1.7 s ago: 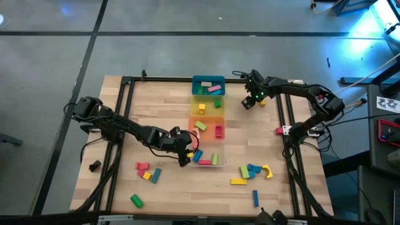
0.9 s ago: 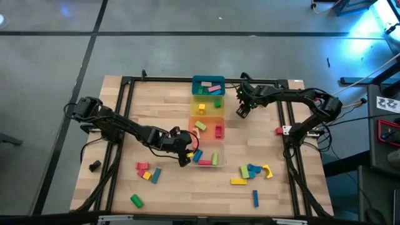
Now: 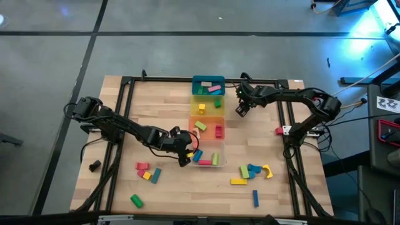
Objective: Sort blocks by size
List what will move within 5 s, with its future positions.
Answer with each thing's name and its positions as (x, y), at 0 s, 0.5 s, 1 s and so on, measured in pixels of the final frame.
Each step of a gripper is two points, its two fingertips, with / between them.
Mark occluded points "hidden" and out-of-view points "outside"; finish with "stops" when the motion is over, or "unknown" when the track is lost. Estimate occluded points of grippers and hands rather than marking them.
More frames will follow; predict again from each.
robot's left gripper: (191, 143)/(194, 151) (191, 143)/(193, 151) (191, 143)/(193, 151) (190, 139)/(192, 147) (173, 134)/(176, 141) (163, 134)/(166, 141) (154, 146)/(157, 152) (137, 180)/(145, 181) (139, 206)/(147, 206) (133, 203)/(141, 204) (134, 201)/(142, 203)
robot's right gripper: (243, 105)/(248, 101) (244, 105)/(248, 101) (244, 107)/(248, 103) (241, 105)/(244, 102) (224, 105)/(226, 102) (214, 109)/(216, 103) (215, 106)/(218, 99) stops

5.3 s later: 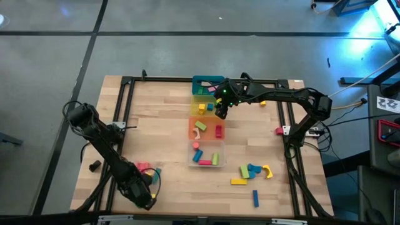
dark green cylinder: hidden hidden hidden hidden hidden (143, 199) (149, 197) (181, 171) (200, 159) (209, 156) (212, 153)
robot's left gripper: (136, 202)/(142, 207) (138, 200)/(137, 208) (137, 193)/(135, 202) (139, 193)/(134, 201) (140, 194)/(135, 202) (141, 194)/(141, 202) (147, 196)/(147, 201) (180, 180)/(181, 185) (200, 148)/(201, 153) (201, 144)/(201, 152) (202, 134)/(203, 141)
robot's right gripper: (215, 107)/(218, 100) (215, 107)/(218, 100) (215, 107)/(218, 100) (215, 107)/(218, 100) (215, 107)/(218, 100) (215, 106)/(218, 100) (221, 102)/(223, 94) (240, 92)/(241, 83) (245, 112)/(247, 106) (249, 118)/(253, 111) (248, 102)/(255, 98)

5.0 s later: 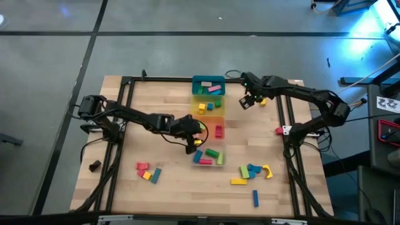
yellow cylinder: (262, 100) (262, 100) (262, 100) (262, 100) (256, 103) (243, 103) (233, 109) (225, 124) (217, 139) (213, 145) (207, 148)
robot's left gripper: (202, 133)/(203, 141) (202, 129)/(203, 136) (202, 129)/(203, 136) (202, 130)/(203, 137) (202, 130)/(203, 137) (197, 125)/(198, 132) (184, 125)/(185, 132) (167, 129)/(170, 136) (167, 134)/(169, 141) (169, 139)/(171, 146) (163, 156)/(163, 164)
robot's right gripper: (249, 101)/(256, 97) (255, 98)/(263, 97) (259, 100)/(267, 100) (261, 101)/(265, 100) (254, 104)/(259, 103) (234, 108)/(237, 107) (232, 104)/(236, 102) (221, 124)/(223, 119) (217, 147)/(217, 142) (215, 150)/(215, 145) (215, 152)/(215, 143)

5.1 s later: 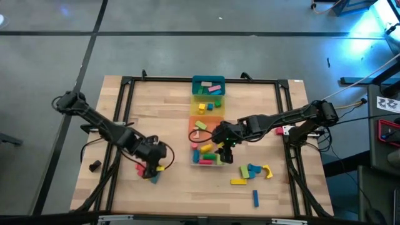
long teal block: (156, 176) (156, 176) hidden (156, 176) (156, 176) hidden hidden hidden (175, 173) stops
robot's left gripper: (162, 158)/(162, 166) (155, 167)/(153, 175) (153, 171)/(150, 179) (150, 173)/(147, 181) (150, 173)/(148, 179) (153, 175)/(151, 180) (167, 169)/(166, 174) (172, 157)/(170, 162) (167, 127)/(165, 132) (161, 113)/(159, 117) (169, 99)/(168, 103)
robot's right gripper: (215, 152)/(215, 143) (223, 150)/(223, 140) (230, 148)/(230, 138) (230, 148)/(230, 138) (236, 146)/(236, 136) (241, 138)/(242, 128) (239, 143)/(240, 133) (236, 143)/(236, 133) stops

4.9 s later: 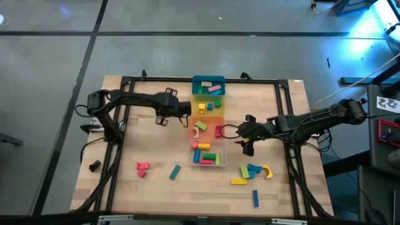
red cube: hidden hidden hidden (279, 131) (279, 131) (279, 131) (279, 131) (279, 131) (279, 131) (279, 130) (273, 124)
robot's left gripper: (167, 102)/(165, 107) (202, 102)/(202, 107) (210, 103)/(210, 109) (212, 101)/(214, 108) (212, 102)/(214, 109) (210, 103)/(211, 111) (210, 103)/(211, 111) (210, 103)/(211, 111) (209, 104)/(210, 111) (209, 104)/(210, 111) (201, 101)/(202, 108)
robot's right gripper: (235, 142)/(236, 133) (245, 133)/(247, 124) (262, 127)/(267, 119) (264, 131)/(269, 123) (271, 129)/(274, 120) (278, 133)/(280, 124) (275, 132)/(277, 124) (276, 134)/(278, 126) (278, 135)/(280, 127) (279, 133)/(280, 128) (279, 129)/(279, 123)

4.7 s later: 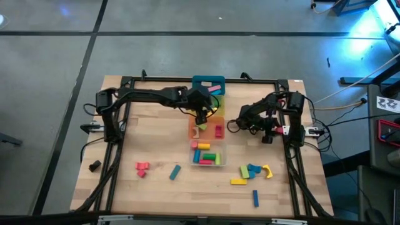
blue cube: hidden hidden (208, 107) (202, 106) stops
yellow cube: (211, 113) (211, 113) (209, 113) (202, 113) stops
red cube: (279, 130) (269, 120) (260, 110) (259, 104) hidden (206, 101) (205, 102) (204, 103) hidden (207, 113) (207, 113)
yellow bin: (208, 106) (208, 106) (206, 106) (198, 106) stops
orange bin: (207, 128) (205, 128) (203, 128) (198, 128) stops
robot's left gripper: (208, 104)/(209, 111) (188, 102)/(189, 109) (163, 102)/(165, 110) (156, 109)/(159, 115) (161, 115)/(165, 120) (163, 115)/(166, 121) (164, 123)/(166, 130) (164, 129)/(165, 136) (163, 140)/(163, 147) (150, 157)/(149, 165) (145, 161)/(145, 169)
robot's right gripper: (279, 133)/(280, 128) (275, 124)/(275, 118) (258, 113)/(258, 107) (259, 108)/(260, 102) (219, 109)/(221, 103) (205, 105)/(207, 100) (205, 106)/(206, 100) (205, 106)/(206, 100) (205, 106)/(208, 97) (210, 106)/(212, 96) (209, 104)/(212, 94)

